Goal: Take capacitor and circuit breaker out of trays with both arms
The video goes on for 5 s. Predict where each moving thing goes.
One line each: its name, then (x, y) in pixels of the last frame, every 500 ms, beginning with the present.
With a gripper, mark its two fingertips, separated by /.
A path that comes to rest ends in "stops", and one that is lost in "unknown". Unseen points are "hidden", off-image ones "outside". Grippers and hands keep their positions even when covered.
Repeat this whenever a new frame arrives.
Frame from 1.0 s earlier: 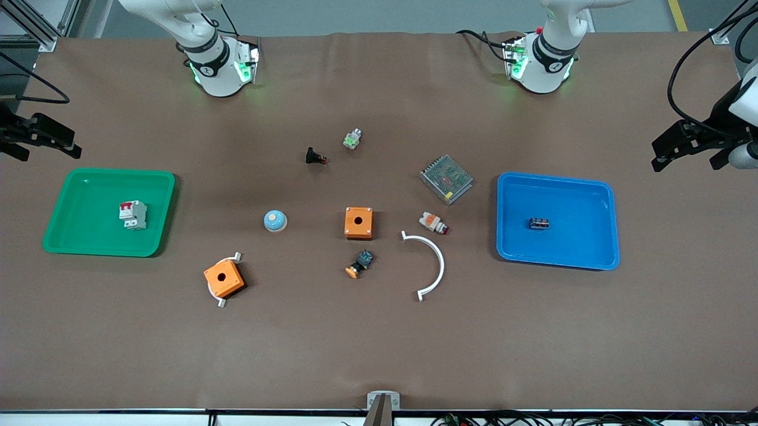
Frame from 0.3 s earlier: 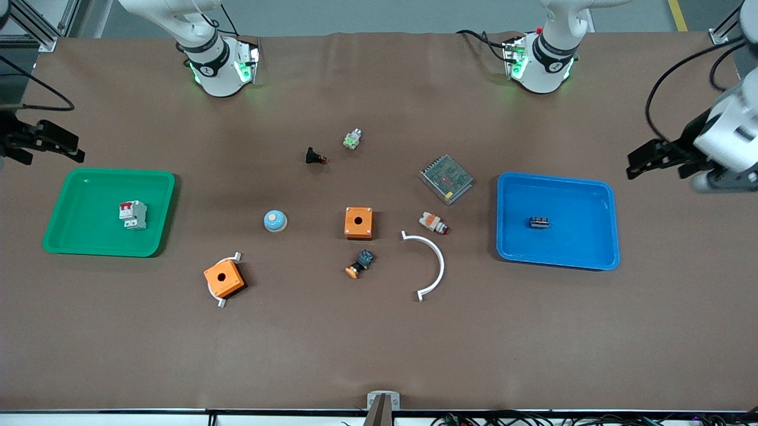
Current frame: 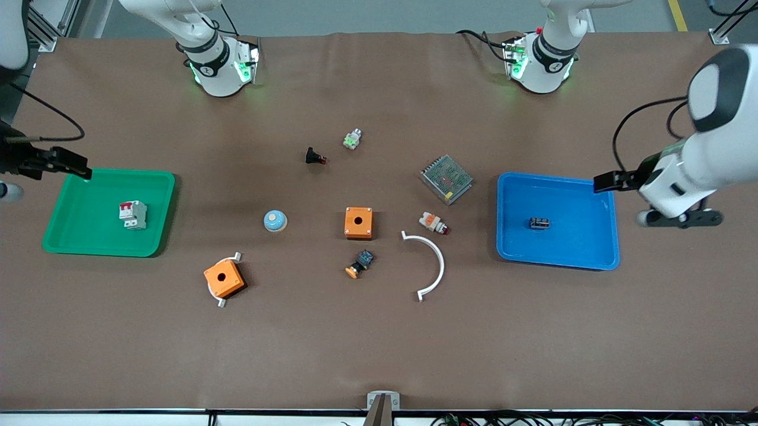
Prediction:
white and red circuit breaker: (133, 214) (133, 214) (133, 214) (133, 215) (134, 216) (133, 221) (162, 227) (224, 228) (275, 230) (295, 231) (303, 233)
small black capacitor: (539, 224) (539, 224) (539, 224) (539, 223) (537, 223) (536, 232) (507, 247) (451, 255) (403, 260) (391, 262) hidden
robot's left gripper: (595, 189)/(636, 189) (551, 206)/(586, 207) (533, 213)/(564, 215) (525, 216)/(555, 219) (526, 218)/(549, 221) (531, 227)/(548, 229) (501, 257)/(518, 256) (431, 264)/(448, 260) (403, 265)/(419, 260) (389, 271)/(411, 263) (400, 285)/(431, 273)
robot's right gripper: (44, 176)/(90, 176) (67, 206)/(105, 203) (104, 211)/(135, 206) (115, 217)/(143, 212) (129, 218)/(146, 215) (125, 223)/(137, 219) (161, 234)/(176, 232) (245, 229)/(260, 231) (268, 232)/(282, 233) (292, 235)/(305, 237) (297, 233)/(313, 236)

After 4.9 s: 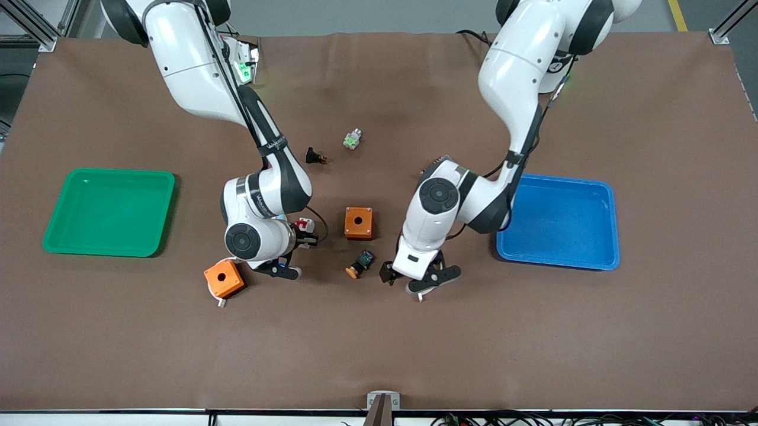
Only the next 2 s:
robot's left gripper: (390, 283)/(421, 272) (475, 276)/(510, 261) (579, 238)/(622, 233) (614, 183)/(662, 183) (624, 162)/(674, 164)
robot's right gripper: (299, 233)/(311, 236) (286, 234)/(316, 240) (217, 225)/(253, 232) (112, 200)/(156, 199) (39, 190)/(86, 186)

